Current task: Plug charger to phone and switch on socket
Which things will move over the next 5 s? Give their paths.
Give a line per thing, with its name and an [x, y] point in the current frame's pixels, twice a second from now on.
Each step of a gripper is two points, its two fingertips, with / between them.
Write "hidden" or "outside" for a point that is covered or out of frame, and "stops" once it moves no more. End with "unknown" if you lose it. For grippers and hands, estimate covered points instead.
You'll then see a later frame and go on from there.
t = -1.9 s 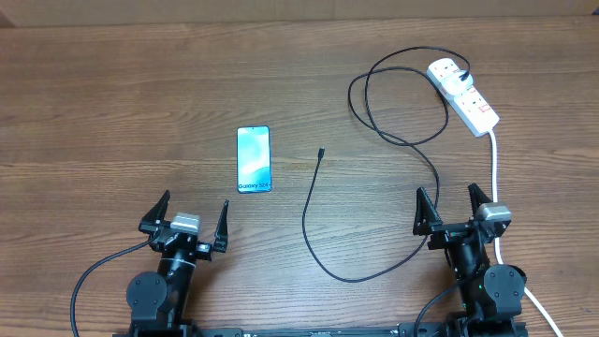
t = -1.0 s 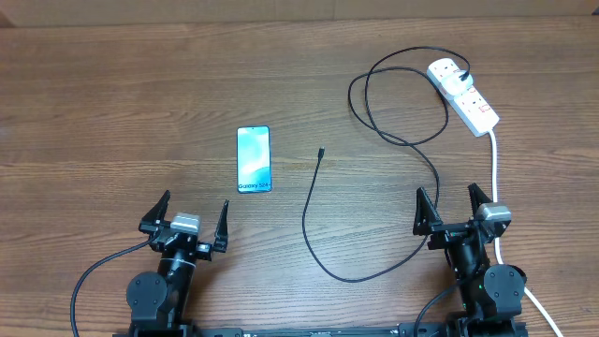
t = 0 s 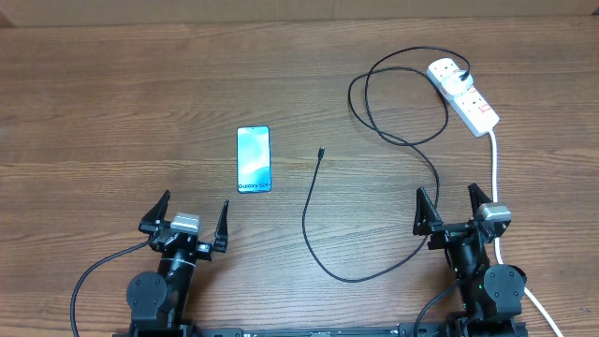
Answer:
robot's left gripper: [171, 193]/[221, 202] [171, 193]/[221, 202] [171, 193]/[221, 202] [171, 193]/[221, 202] [171, 193]/[221, 202] [171, 193]/[221, 202] [171, 193]/[221, 202] [171, 193]/[221, 202] [171, 193]/[221, 202] [170, 193]/[221, 202] [166, 163]/[220, 176]

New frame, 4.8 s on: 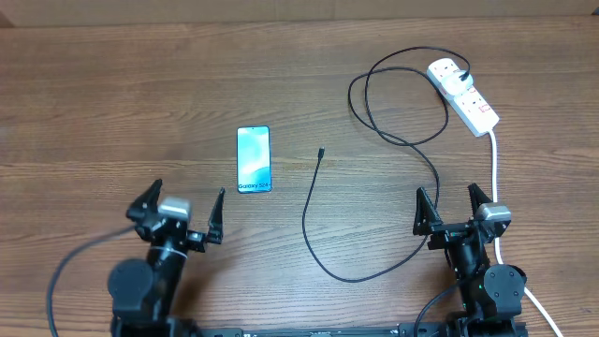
robot's left gripper: [163, 179]/[217, 190] [170, 140]/[222, 152] [222, 115]/[267, 127] [229, 142]/[272, 135] [233, 155]/[274, 150] [239, 151]/[271, 149] [241, 151]/[268, 151] [239, 140]/[266, 139] [239, 144]/[273, 141] [238, 146]/[274, 146] [239, 148]/[271, 145]

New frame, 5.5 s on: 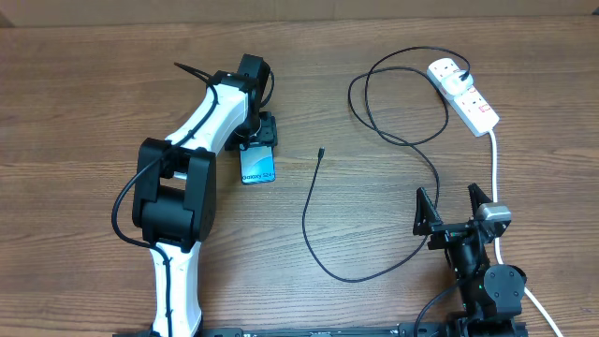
Galaxy phone with blue screen: [256, 152] [259, 153] [262, 154] [265, 154] [265, 154] [265, 154] [265, 152] [266, 147] [266, 142] [266, 135] [269, 127]
robot's left gripper: [242, 149]/[268, 146] [243, 157]/[269, 153] [241, 150]/[275, 145] [246, 151]/[281, 149] [250, 147]/[284, 150] [249, 152]/[283, 154] [253, 150]/[280, 151] [253, 153]/[279, 154] [254, 134]/[281, 134] [250, 137]/[277, 134] [256, 125]/[279, 112]
robot's right gripper: [423, 190]/[470, 185] [423, 190]/[470, 185] [423, 190]/[470, 185] [423, 190]/[470, 185] [423, 190]/[470, 185] [423, 190]/[470, 185] [423, 190]/[470, 185] [423, 190]/[470, 185] [419, 193]/[461, 189] [405, 171]/[445, 170] [363, 141]/[382, 146]

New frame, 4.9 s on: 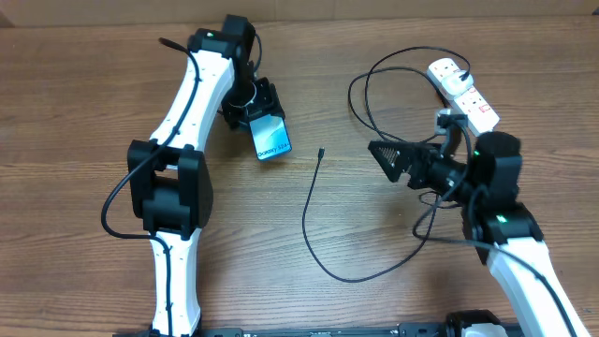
Galaxy phone with blue screen: [266, 129] [279, 120] [289, 119] [290, 118] [283, 115] [303, 128] [327, 137] [330, 139] [334, 141] [360, 126] [362, 97]
robot's left gripper: [254, 127]/[279, 116] [271, 125]/[291, 106] [297, 130]/[317, 110] [293, 129]/[311, 107] [280, 130]/[294, 104] [299, 142]/[318, 119] [316, 145]/[335, 124] [322, 147]/[341, 126] [334, 133]/[337, 129] [311, 124]/[325, 112] [317, 93]/[322, 85]
robot's right gripper: [371, 144]/[396, 144] [333, 140]/[351, 150] [327, 139]/[344, 152] [334, 135]/[352, 150] [357, 123]/[374, 141] [332, 136]/[351, 151] [326, 143]/[341, 153] [333, 142]/[338, 146] [332, 147]/[332, 147] [363, 130]/[363, 131] [365, 103]/[365, 103]

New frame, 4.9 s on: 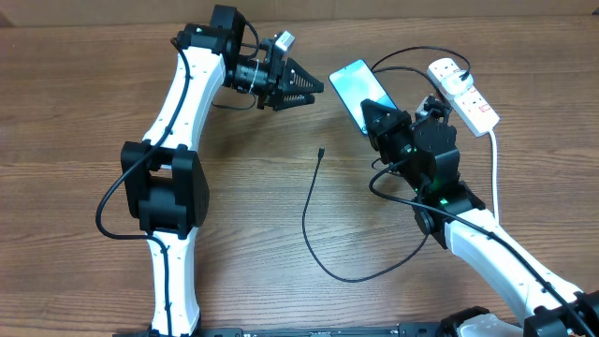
Galaxy phone with blue screen: [363, 97] [352, 94] [345, 97] [345, 96] [349, 91] [352, 85] [352, 86] [353, 81] [334, 69] [316, 56] [259, 49]
robot's left gripper: [315, 96]/[321, 87] [322, 88]/[326, 77] [329, 83]/[333, 73] [346, 94]/[351, 84] [351, 87]/[355, 79] [357, 68]/[359, 64] [360, 69]/[363, 63] [361, 65]/[364, 59] [361, 58]/[361, 57] [341, 39]/[341, 39] [258, 20]/[258, 19]
robot's right gripper: [366, 105]/[366, 105] [355, 100]/[355, 100] [346, 104]/[346, 105] [345, 104]/[345, 104] [348, 101]/[348, 101] [349, 98]/[349, 98] [348, 97]/[348, 97] [349, 93]/[349, 93] [347, 88]/[347, 88] [324, 87]/[333, 110] [309, 140]/[347, 155]

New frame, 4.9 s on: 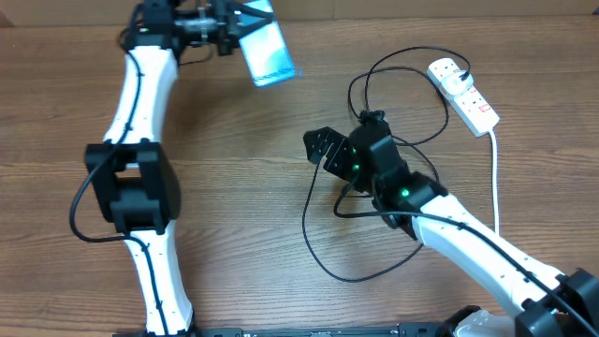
Galaxy phone with blue screen: [264, 44] [241, 67] [233, 86] [237, 77] [243, 81] stops
black charger cable plug: [321, 154] hidden hidden [321, 154] [319, 158] [316, 160] [313, 162] [288, 154] [270, 143] [264, 132] [264, 130]
robot's left gripper: [270, 21]/[270, 21] [244, 48]/[244, 48] [235, 68]/[235, 68] [237, 57]/[237, 56] [243, 64]/[243, 64] [244, 63]/[244, 63] [245, 63]/[245, 62] [247, 61]/[247, 61] stops
robot's right gripper: [309, 138]/[343, 155] [295, 139]/[336, 145] [304, 142]/[325, 145] [320, 144]/[333, 147] [318, 156]/[325, 157] [320, 156]/[323, 156] [314, 161]/[314, 161] [286, 155]/[286, 155] [273, 151]/[273, 151] [268, 139]/[268, 139] [265, 138]/[265, 138]

